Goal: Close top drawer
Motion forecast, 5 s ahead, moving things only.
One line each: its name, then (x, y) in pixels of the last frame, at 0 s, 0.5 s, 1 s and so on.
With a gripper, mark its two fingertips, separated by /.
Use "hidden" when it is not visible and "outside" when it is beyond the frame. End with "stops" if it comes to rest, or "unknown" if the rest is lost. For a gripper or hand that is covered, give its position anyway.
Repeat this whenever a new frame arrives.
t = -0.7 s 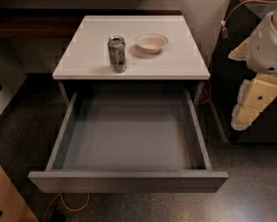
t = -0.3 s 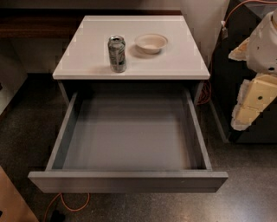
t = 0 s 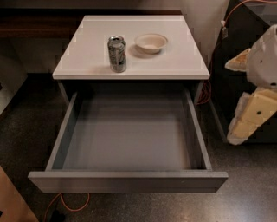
robot gripper: (226, 66)/(232, 142) (205, 93)/(214, 172) (181, 116)/(191, 197) (158, 135)/(169, 217) (145, 149)/(154, 220) (136, 165)/(146, 220) (130, 189)/(136, 219) (127, 208)/(129, 215) (130, 201)/(132, 207) (135, 190)/(136, 196) (137, 188)/(139, 193)

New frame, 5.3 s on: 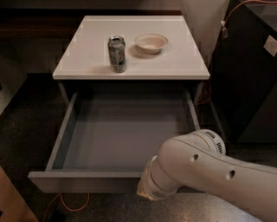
grey top drawer: (130, 137) (130, 132) (130, 128) (130, 123) (131, 119) (131, 114) (131, 110) (131, 102) (131, 98) (131, 94) (131, 90)
robot gripper: (138, 188)/(139, 194) (137, 182)/(139, 187) (136, 175)/(138, 180) (136, 168)/(138, 172) (138, 158)/(140, 162) (140, 148)/(142, 152) (141, 140)/(143, 144) (143, 129)/(145, 133) (144, 123)/(145, 127) (147, 116)/(148, 120) (148, 111)/(149, 115)

